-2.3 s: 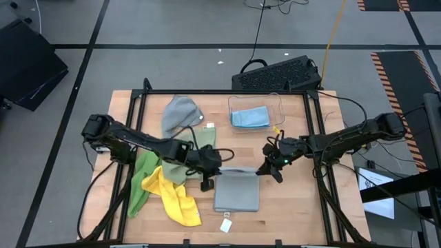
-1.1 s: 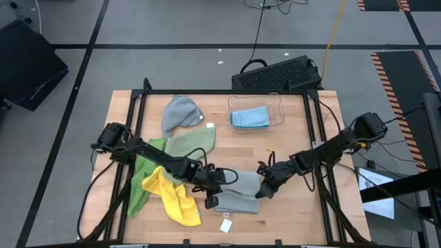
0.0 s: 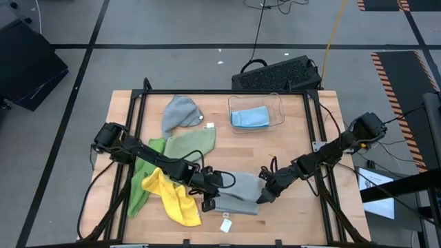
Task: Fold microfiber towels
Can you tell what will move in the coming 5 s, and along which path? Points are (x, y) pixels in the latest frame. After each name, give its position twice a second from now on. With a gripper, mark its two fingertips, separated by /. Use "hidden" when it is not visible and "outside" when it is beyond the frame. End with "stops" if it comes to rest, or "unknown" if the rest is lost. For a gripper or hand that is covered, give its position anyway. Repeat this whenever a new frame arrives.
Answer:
gray microfiber towel: (237, 193) (237, 193) (236, 193) (236, 193) (236, 193) (236, 189) (236, 174) stops
robot's left gripper: (219, 194)/(219, 196) (221, 191)/(223, 199) (225, 162)/(227, 173) (227, 164)/(228, 175) (222, 172)/(224, 179) (222, 176)/(222, 177) (226, 162)/(227, 162) (222, 167)/(222, 168) (220, 162)/(220, 163) (224, 154)/(224, 155) (219, 162)/(219, 163)
robot's right gripper: (256, 204)/(258, 202) (258, 207)/(262, 204) (256, 179)/(262, 179) (255, 180)/(262, 177) (252, 183)/(258, 179) (254, 177)/(254, 177) (256, 164)/(256, 164) (255, 166)/(255, 165) (253, 167)/(253, 167) (255, 160)/(255, 160) (253, 167)/(253, 166)

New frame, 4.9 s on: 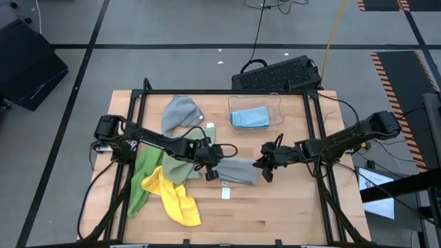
robot's left gripper: (219, 160)/(219, 161) (218, 169)/(218, 170) (219, 174)/(220, 183) (225, 171)/(227, 175) (224, 173)/(225, 175) (220, 155)/(223, 165) (218, 164)/(218, 173) (219, 168)/(219, 169) (224, 162)/(224, 163) (224, 164)/(224, 165) (224, 161)/(224, 162)
robot's right gripper: (253, 165)/(253, 165) (252, 173)/(252, 172) (256, 185)/(256, 180) (247, 179)/(247, 175) (248, 179)/(249, 177) (262, 175)/(263, 171) (262, 172)/(263, 169) (256, 162)/(258, 157) (251, 165)/(254, 156) (247, 167)/(250, 159) (250, 171)/(251, 169)

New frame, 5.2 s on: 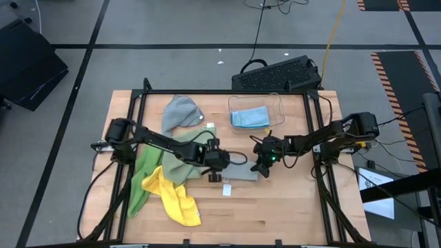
gray microfiber towel: (237, 170) (239, 161) (247, 152) (252, 129) (249, 119) (246, 112) (246, 109) (247, 108) (249, 108) (250, 107) (257, 107)
robot's left gripper: (224, 158)/(224, 164) (232, 138)/(234, 150) (245, 136)/(244, 147) (235, 111)/(239, 118) (224, 96)/(229, 100) (222, 97)/(226, 101) (226, 78)/(231, 84) (252, 80)/(251, 84) (260, 92)/(258, 96) (257, 92)/(254, 94) (261, 95)/(257, 101)
robot's right gripper: (250, 170)/(251, 169) (252, 162)/(252, 161) (253, 150)/(253, 150) (259, 126)/(259, 125) (253, 113)/(253, 112) (246, 105)/(246, 104) (247, 104)/(247, 104) (251, 104)/(251, 103) (257, 97)/(257, 96) (260, 99)/(260, 98) (262, 101)/(262, 101)

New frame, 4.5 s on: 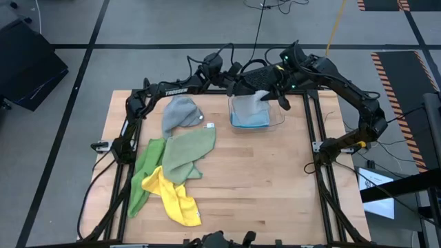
robot's left gripper: (257, 92)/(254, 94) (261, 95)/(257, 101) (261, 99)/(260, 109) (252, 105)/(252, 107) (253, 108)/(252, 113) (247, 110)/(247, 110) (244, 111)/(244, 112) (241, 109)/(242, 112) (241, 112)/(242, 113) (239, 110)/(241, 114) (234, 98)/(237, 102)
robot's right gripper: (260, 99)/(260, 98) (262, 101)/(262, 101) (262, 102)/(261, 101) (263, 100)/(262, 99) (264, 98)/(264, 98) (267, 99)/(267, 98) (266, 106)/(266, 105) (265, 110)/(265, 110) (265, 112)/(265, 110) (265, 112)/(266, 106) (265, 109)/(267, 104)

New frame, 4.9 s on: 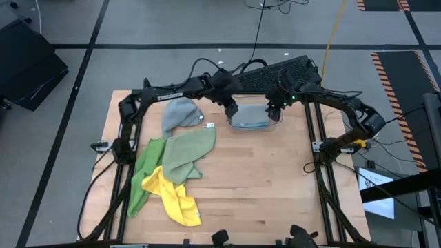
pale green microfiber towel: (187, 154) (187, 154) (187, 154) (187, 154) (187, 154) (187, 154) (187, 154) (188, 153) (191, 153) (194, 152) (206, 159)
robot's left gripper: (235, 102)/(237, 106) (239, 103)/(240, 105) (236, 105)/(236, 105) (217, 77)/(217, 78) (206, 83)/(206, 84) (202, 84)/(203, 85) (193, 125)/(194, 127) (179, 130)/(184, 138) (188, 136)/(188, 137) (200, 134)/(200, 134) (208, 142)/(209, 142)
robot's right gripper: (265, 110)/(267, 105) (263, 105)/(265, 101) (256, 104)/(256, 103) (235, 101)/(235, 101) (234, 111)/(234, 111) (236, 108)/(236, 108) (251, 103)/(251, 103) (258, 117)/(258, 117) (251, 116)/(251, 116) (251, 115)/(252, 115) (240, 144)/(241, 138)

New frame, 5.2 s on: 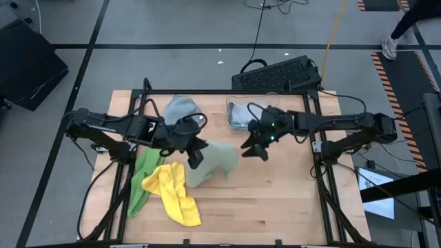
pale green microfiber towel: (210, 161) (215, 163) (220, 164) (226, 163) (234, 160) (241, 168) (246, 167) (250, 149) (246, 140) (245, 140) (239, 155)
robot's left gripper: (208, 144)/(208, 144) (211, 146)/(211, 147) (219, 146)/(219, 147) (215, 147)/(215, 148) (217, 146)/(221, 153) (215, 155)/(221, 164) (234, 145)/(240, 156) (242, 145)/(247, 156) (241, 130)/(250, 142) (246, 131)/(247, 131) (236, 144)/(236, 144)
robot's right gripper: (241, 156)/(241, 149) (242, 161)/(242, 154) (235, 164)/(235, 157) (250, 165)/(250, 165) (262, 157)/(262, 157) (271, 169)/(271, 169) (262, 153)/(262, 153) (255, 130)/(255, 130) (252, 123)/(252, 123) (252, 123)/(252, 123) (256, 155)/(256, 151)

